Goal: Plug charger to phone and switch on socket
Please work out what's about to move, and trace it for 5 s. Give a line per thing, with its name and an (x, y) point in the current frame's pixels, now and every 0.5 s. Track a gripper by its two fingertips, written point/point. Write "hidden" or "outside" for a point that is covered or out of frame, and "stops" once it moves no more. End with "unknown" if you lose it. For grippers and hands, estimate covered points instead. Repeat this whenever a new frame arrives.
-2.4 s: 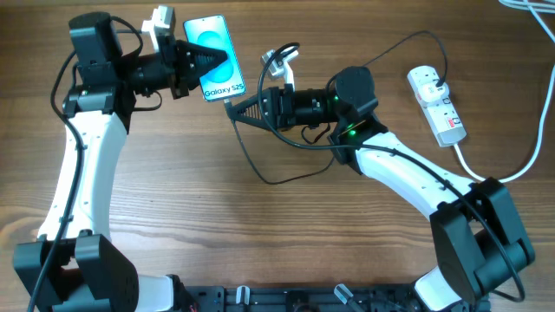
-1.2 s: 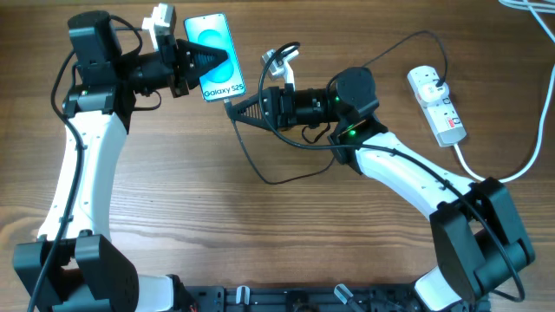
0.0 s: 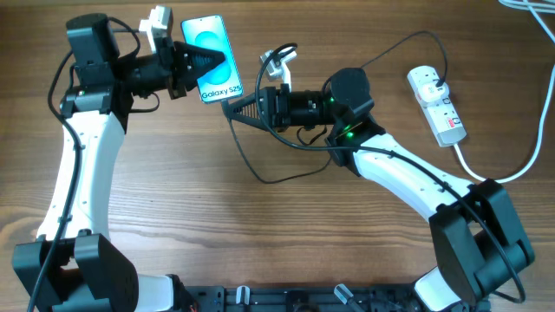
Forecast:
blue Galaxy S25 phone: (212, 59) (227, 65) (228, 66) (230, 69) (249, 81) (240, 73) (238, 71) (245, 76) (252, 81) (255, 83) (259, 93)
black charger cable plug: (226, 109) (238, 115) (238, 116) (240, 120) (255, 132) (248, 124) (246, 122) (251, 128) (256, 133) (258, 135) (261, 140)
robot's left gripper: (224, 60)/(224, 59) (238, 66)/(238, 65) (240, 67)/(240, 67) (243, 71)/(243, 71) (258, 81)/(259, 81) (248, 72)/(248, 71) (247, 71)/(247, 71) (246, 76)/(247, 76) (257, 82)/(257, 82) (265, 84)/(265, 84) (253, 84)/(266, 72)
robot's right gripper: (227, 110)/(227, 110) (237, 114)/(236, 113) (236, 120)/(236, 121) (237, 124)/(237, 124) (241, 110)/(240, 112) (243, 126)/(242, 126) (240, 126)/(240, 127) (238, 129)/(238, 129) (252, 106)/(252, 106) (254, 119)/(253, 119) (254, 120)/(254, 120)

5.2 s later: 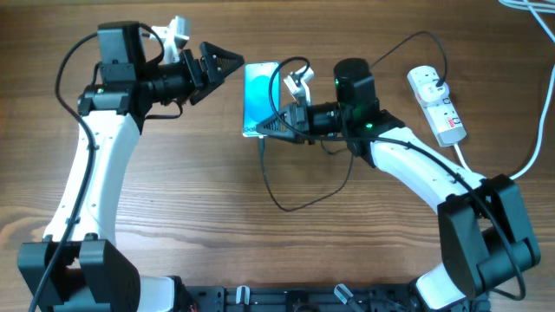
blue Galaxy S25 phone: (262, 100) (321, 110) (312, 115) (278, 75) (261, 73) (256, 74) (259, 63) (256, 81) (248, 112) stops
black charger cable plug: (262, 144) (320, 150) (315, 161) (314, 162) (314, 162) (314, 162) (314, 162) (314, 162) (314, 162) (314, 162) hidden
robot's left gripper: (225, 78)/(243, 62) (200, 99)/(226, 77) (214, 104)/(243, 85) (250, 68)/(255, 68) (259, 69)/(262, 69) (272, 77)/(273, 77) (263, 66)/(264, 66) (247, 91)/(248, 90) (240, 116)/(240, 115) (251, 114)/(251, 113) (252, 112)/(252, 111)
robot's right gripper: (258, 129)/(259, 129) (320, 139)/(320, 139) (311, 143)/(312, 143) (276, 104)/(275, 103) (271, 107)/(270, 108) (258, 108)/(258, 108) (258, 103)/(258, 103) (258, 113)/(263, 124) (315, 149)/(347, 146) (303, 179)/(341, 170) (333, 166)/(353, 162)

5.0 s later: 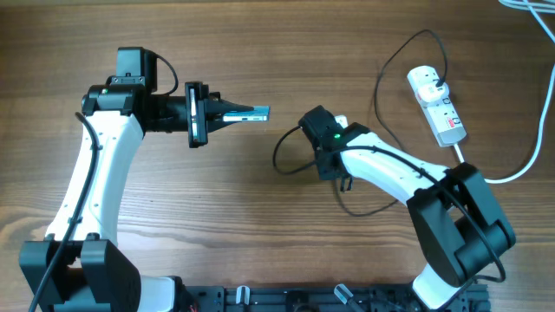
robot's right gripper: (333, 166)/(353, 162) (335, 160)/(350, 160) (348, 156)/(355, 157) (349, 158)/(350, 158) (349, 158)/(349, 158) (349, 158)/(349, 158) (339, 158)/(351, 158) (342, 161)/(348, 161) (348, 165)/(349, 165) stops

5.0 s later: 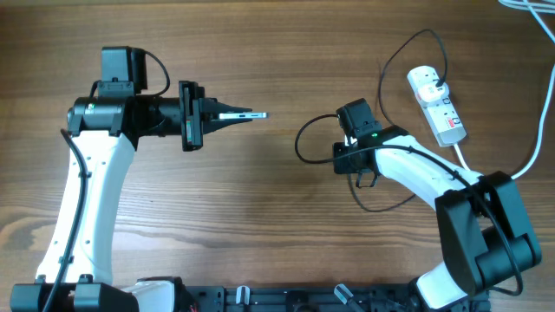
blue Galaxy S25 phone: (243, 115) (260, 131) (278, 148) (296, 164) (212, 95) (223, 83) (230, 76) (230, 76) (229, 70) (228, 62) (228, 62)
robot's left gripper: (250, 114)/(250, 113) (292, 152)/(292, 150) (297, 163)/(297, 161) (296, 161)/(296, 160) (216, 96)/(217, 95) (233, 78)/(234, 77) (233, 77)/(234, 77) (233, 77)/(234, 77) (233, 71)/(233, 70) (232, 63)/(232, 63) (232, 63)/(232, 63)
robot's right gripper: (349, 164)/(349, 164) (349, 164)/(349, 164) (349, 164)/(349, 164) (349, 164)/(349, 164) (339, 166)/(339, 166) (316, 163)/(316, 163) (346, 164)/(355, 161) (343, 158)/(350, 156) (331, 169)/(332, 168) (360, 160)/(360, 159) (360, 164)/(364, 164)

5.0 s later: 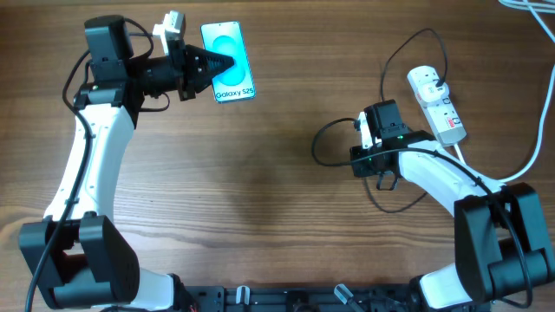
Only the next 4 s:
blue Galaxy S25 phone: (228, 62) (227, 62) (258, 32) (276, 32) (278, 39) (276, 45) (272, 51) (271, 55) (273, 64)
black charger cable plug: hidden (316, 149) (304, 112) (287, 102) (286, 97) (284, 100) (281, 104) (279, 107) (279, 115)
robot's left gripper: (232, 63)/(232, 63) (231, 63)/(232, 62) (262, 36)/(262, 36) (281, 34)/(281, 33) (283, 41)/(283, 41) (280, 47)/(280, 47) (277, 54)/(278, 54) (275, 64)/(275, 64) (280, 72)/(281, 72)
robot's right gripper: (360, 164)/(364, 164) (317, 157)/(317, 157) (306, 124)/(305, 123) (289, 115)/(289, 115) (288, 108)/(288, 108) (286, 110)/(286, 110) (283, 112)/(283, 113) (280, 118)/(280, 119) (285, 96)/(284, 100)

